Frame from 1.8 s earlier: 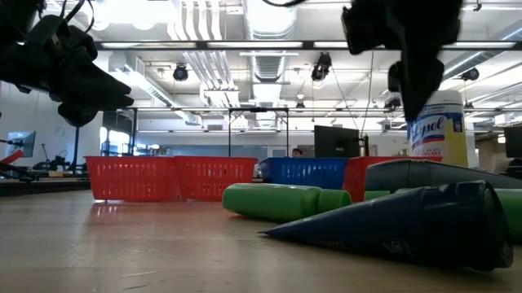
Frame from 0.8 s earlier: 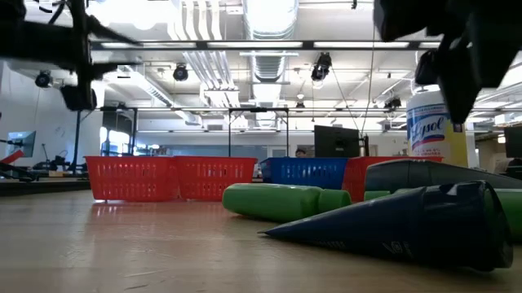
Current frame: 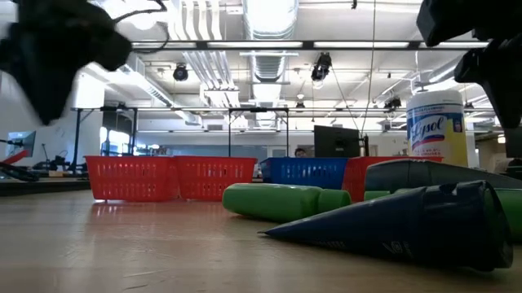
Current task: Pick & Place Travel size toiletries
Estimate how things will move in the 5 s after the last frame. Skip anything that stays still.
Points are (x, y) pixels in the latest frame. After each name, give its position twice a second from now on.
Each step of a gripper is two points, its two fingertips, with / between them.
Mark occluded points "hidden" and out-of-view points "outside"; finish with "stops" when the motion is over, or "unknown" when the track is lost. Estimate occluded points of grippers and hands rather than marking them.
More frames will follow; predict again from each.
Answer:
green bottle: hidden hidden hidden hidden (91, 104) (139, 128) (149, 170) (149, 188) stops
robot's left gripper: (44, 121)/(57, 113) outside outside outside (60, 120)/(80, 108) (150, 132)/(164, 127) (152, 165)/(169, 161) (155, 150)/(180, 140) (210, 49)/(205, 10) (296, 112)/(281, 105) (313, 186)/(288, 196)
robot's right gripper: outside/(511, 127) outside/(513, 133) outside/(515, 133) outside/(515, 133) (511, 79)/(485, 108) (493, 85)/(483, 111) (489, 91)/(481, 117) (490, 92)/(481, 117) (492, 93)/(480, 116) (501, 51)/(495, 91) (501, 46)/(501, 83)

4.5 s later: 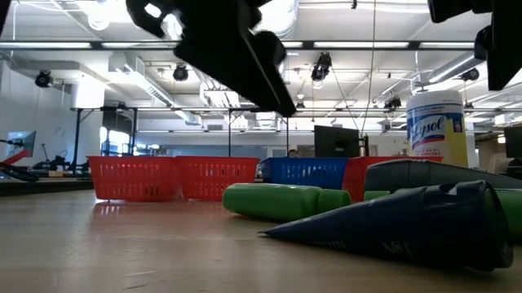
green bottle: (285, 203) (285, 203) (283, 203) (254, 115) (145, 100) (132, 151) (130, 165) (128, 178) (126, 189) stops
robot's left gripper: (296, 112)/(281, 105) (313, 186)/(288, 196) (292, 211)/(271, 221) (253, 121)/(255, 116) (146, 109)/(164, 102) (134, 157)/(154, 150) (141, 149)/(169, 139) (214, 42)/(217, 6) outside outside outside
robot's right gripper: (501, 51)/(495, 91) (501, 46)/(501, 83) (504, 50)/(500, 85) (502, 43)/(496, 80) (484, 50)/(483, 82) (482, 56)/(482, 85) (482, 56)/(482, 85) (486, 55)/(484, 85) (492, 57)/(489, 87) (494, 58)/(493, 89) (497, 65)/(497, 93)

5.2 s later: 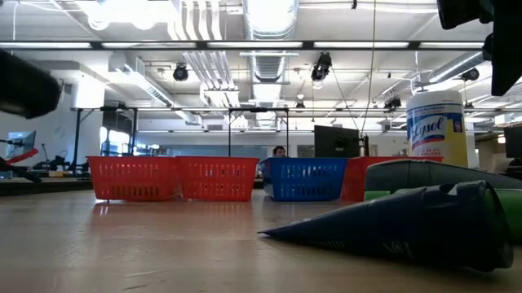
dark gray tube: hidden hidden (204, 103) (210, 122) (219, 154) (229, 186) stops
robot's left gripper: outside outside (175, 91)/(199, 71) (215, 146)/(237, 132) (216, 154)/(252, 134) (59, 107)/(82, 91) outside outside outside outside (207, 121)/(232, 109)

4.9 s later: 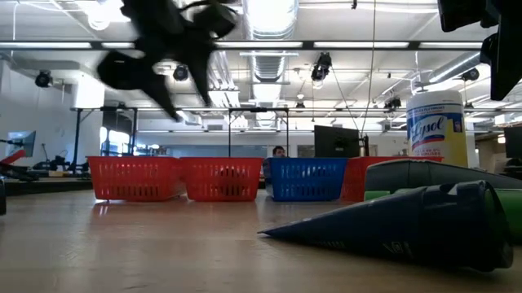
dark gray tube: (229, 186) (229, 186) (229, 186) (231, 186) (232, 185) (234, 185) (235, 185) (236, 186) (236, 186) (240, 172) (246, 151)
robot's left gripper: (183, 120)/(212, 105) (222, 149)/(247, 147) (222, 172)/(248, 173) (222, 184)/(247, 187) (224, 184)/(246, 188) (232, 161)/(251, 163) (246, 141)/(257, 141) (234, 153)/(251, 155) (226, 182)/(253, 182) (222, 195)/(248, 196) (235, 160)/(256, 159)
robot's right gripper: (504, 75)/(497, 100) (503, 75)/(498, 100) (503, 75)/(497, 100) (504, 76)/(496, 100) (498, 78)/(492, 101) (498, 78)/(491, 101) (498, 78)/(491, 101) (498, 78)/(491, 101) (497, 77)/(491, 101) (497, 77)/(491, 101) (491, 78)/(487, 100)

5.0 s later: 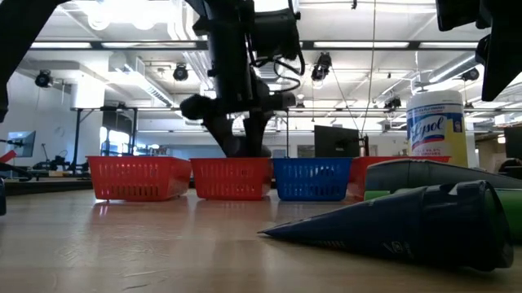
dark gray tube: (246, 151) (294, 133) (308, 184) stops
dark blue tube: (1, 198) (1, 198) (1, 198) (1, 198) (1, 198) (1, 198) (85, 176) (190, 148) (233, 167) (234, 186) (234, 186)
robot's left gripper: (235, 160)/(256, 159) (287, 149)/(310, 138) (286, 161)/(319, 147) (167, 116)/(182, 110) (4, 159)/outside outside outside (227, 118)/(240, 110) (240, 158)/(255, 152) (262, 106)/(277, 88) (331, 81)/(298, 72)
robot's right gripper: (491, 78)/(487, 100) (493, 79)/(488, 101) (495, 78)/(489, 101) (500, 77)/(492, 101) (501, 77)/(490, 100) (501, 76)/(491, 100) (500, 76)/(492, 100) (499, 76)/(492, 100) (497, 76)/(493, 100) (497, 76)/(493, 100) (511, 74)/(503, 101)

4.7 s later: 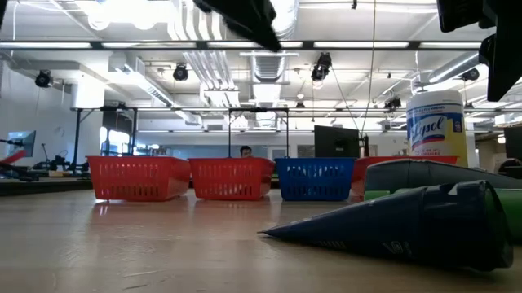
dark blue tube: (404, 227) (397, 228) (389, 228) (361, 204) (319, 164) (276, 124) (255, 149) (243, 181) stops
robot's left gripper: (280, 51)/(264, 30) (392, 83)/(358, 64) (485, 186)/(471, 207) (464, 222)/(443, 257) (342, 171)/(342, 168) (266, 99)/(279, 94) (246, 158)/(259, 154) (250, 144)/(273, 134) (296, 41)/(308, 14) (381, 76)/(398, 51) (266, 62)/(264, 31)
robot's right gripper: (499, 77)/(493, 101) (519, 73)/(508, 100) (520, 73)/(509, 101) outside/(510, 100) outside/(510, 100) (513, 75)/(501, 101) (513, 75)/(502, 101) (514, 75)/(503, 101) (520, 73)/(508, 101) outside outside

